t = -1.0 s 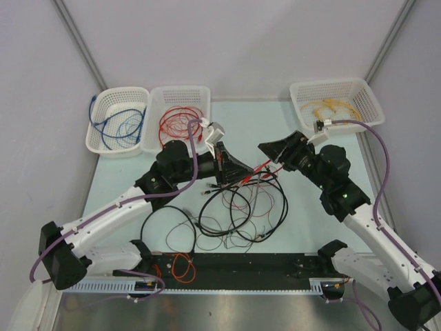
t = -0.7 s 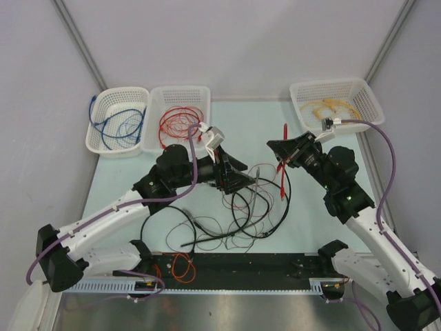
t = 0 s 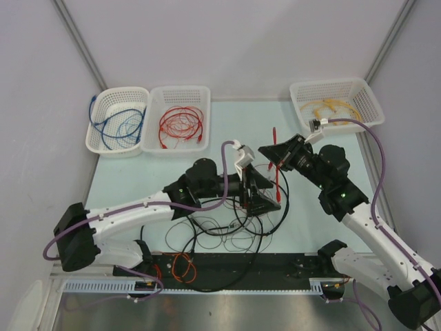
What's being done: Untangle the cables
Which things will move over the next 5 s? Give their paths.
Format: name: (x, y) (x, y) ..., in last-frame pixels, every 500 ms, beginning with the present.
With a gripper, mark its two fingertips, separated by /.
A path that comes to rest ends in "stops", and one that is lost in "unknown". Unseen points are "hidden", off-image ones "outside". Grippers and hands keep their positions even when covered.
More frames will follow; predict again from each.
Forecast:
short red cable: (275, 162) (275, 162) (276, 168) (237, 148) (215, 125) (218, 123) (216, 121) (204, 112) (190, 104) (185, 101) (185, 103)
looped black cable: (249, 208) (249, 208) (249, 208) (248, 201) (236, 193) (232, 192) (232, 188) (231, 185) (232, 189) stops
thin red wire: (251, 191) (251, 191) (251, 191) (250, 190) (245, 188) (242, 187) stops
robot's left gripper: (273, 185)/(280, 205) (281, 188)/(288, 205) (286, 195)/(286, 195) (244, 164)/(244, 164) (228, 127)/(228, 127) (235, 136)/(235, 136) (236, 140)/(236, 140) (229, 137)/(229, 137) (206, 114)/(206, 114) (200, 95)/(200, 95) (174, 85)/(195, 82)
robot's right gripper: (261, 148)/(261, 148) (260, 148)/(260, 148) (258, 150)/(263, 152) (271, 155)/(286, 158) (272, 162)/(290, 166) (252, 181)/(271, 181) (255, 170)/(269, 170) (267, 162)/(267, 162) (268, 181)/(282, 182) (265, 184)/(279, 184) (263, 184)/(276, 184)

